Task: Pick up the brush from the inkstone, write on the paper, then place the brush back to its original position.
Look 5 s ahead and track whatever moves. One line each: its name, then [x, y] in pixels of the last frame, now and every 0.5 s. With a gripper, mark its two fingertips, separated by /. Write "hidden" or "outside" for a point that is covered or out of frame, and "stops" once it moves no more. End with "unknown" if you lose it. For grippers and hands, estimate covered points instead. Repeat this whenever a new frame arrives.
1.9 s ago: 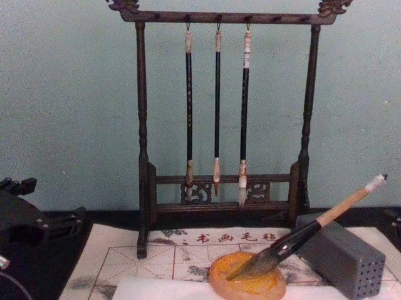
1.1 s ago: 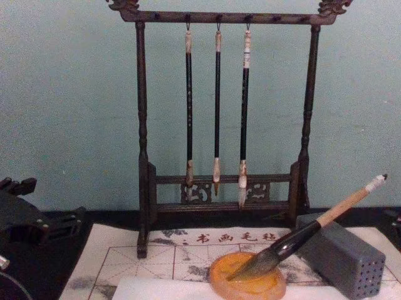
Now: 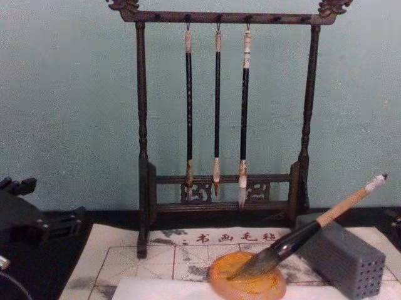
robot's right gripper: [389, 213]/outside [389, 213]/outside [389, 213]/outside [383, 209]/outside [368, 196]/outside [357, 185]/[388, 216] [344, 180]/[371, 216] [336, 177]/[362, 214] [334, 175]/[360, 212] [334, 175]/[360, 212] [337, 182]/[354, 206]

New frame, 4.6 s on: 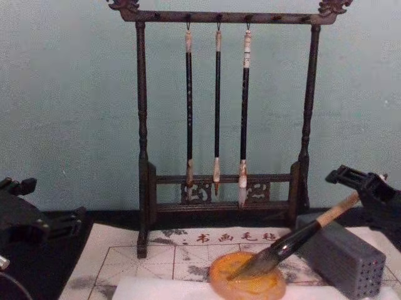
large calligraphy brush: [305, 231] [305, 231] [305, 231] [305, 231] [305, 216] [307, 207] [315, 212] [321, 220] [333, 221] [347, 218] [352, 205]
robot's right gripper: [334, 176]/[359, 211] [339, 183]/[353, 204] [345, 190]/[350, 198] [345, 190]/[350, 198] [345, 175]/[350, 183] [347, 160]/[352, 168] [355, 165]/[360, 172] [357, 171]/[363, 178] [372, 173]/[378, 180] [387, 169]/[393, 177] [397, 155]/outside

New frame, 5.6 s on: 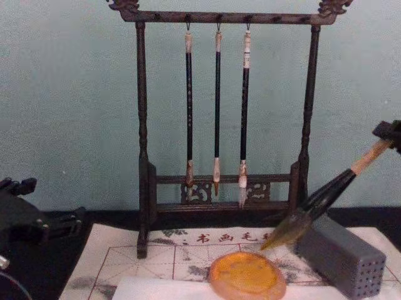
large calligraphy brush: [340, 182] [326, 174] [330, 187] [339, 209] [341, 223] [345, 234] [345, 243] [345, 254] [344, 267] [343, 269] [342, 247]
robot's right gripper: [383, 128]/[388, 136] [361, 112]/[366, 118] [356, 120]/[362, 123] [358, 137]/[363, 137] [354, 154]/[360, 153] [355, 164]/[361, 162] [355, 173]/[361, 170] [354, 182]/[360, 178] [351, 192]/[356, 187] [351, 193]/[355, 187] [356, 166]/[360, 161]

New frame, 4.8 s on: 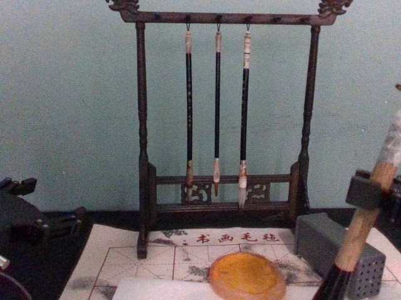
large calligraphy brush: [343, 265] [340, 219] [332, 175] [322, 163] [316, 175] [310, 189] [304, 200] [298, 210] [296, 213] [296, 215] [297, 217]
robot's right gripper: [354, 181]/[358, 176] [358, 140]/[362, 137] [358, 93]/[364, 95] [354, 99]/[360, 104] [350, 126]/[355, 132] [347, 141]/[352, 148] [340, 155]/[344, 162] [337, 165]/[342, 172] [334, 168]/[339, 176] stops

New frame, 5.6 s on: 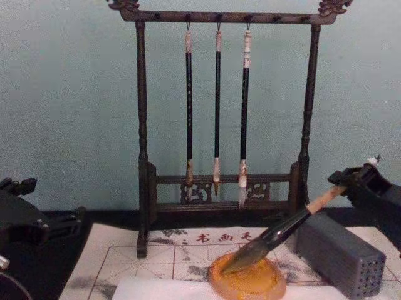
large calligraphy brush: [298, 219] [299, 224] [300, 227] [300, 228] [300, 229] stops
robot's right gripper: [337, 178]/[342, 186] [340, 184]/[344, 193] [340, 189]/[345, 197] [340, 188]/[345, 196] [336, 182]/[346, 201] [332, 173]/[351, 210] [334, 172]/[355, 212] [356, 182]/[379, 224] [354, 187]/[393, 213] [337, 205]/[387, 203] [329, 227]/[379, 207]

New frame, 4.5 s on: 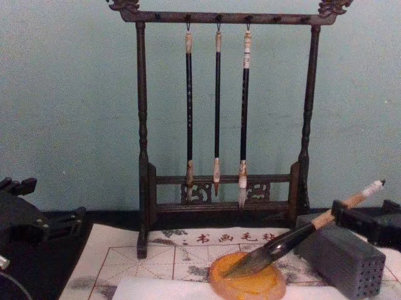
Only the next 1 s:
robot's right gripper: [337, 205]/[387, 203] [329, 227]/[379, 207] [329, 225]/[380, 206]

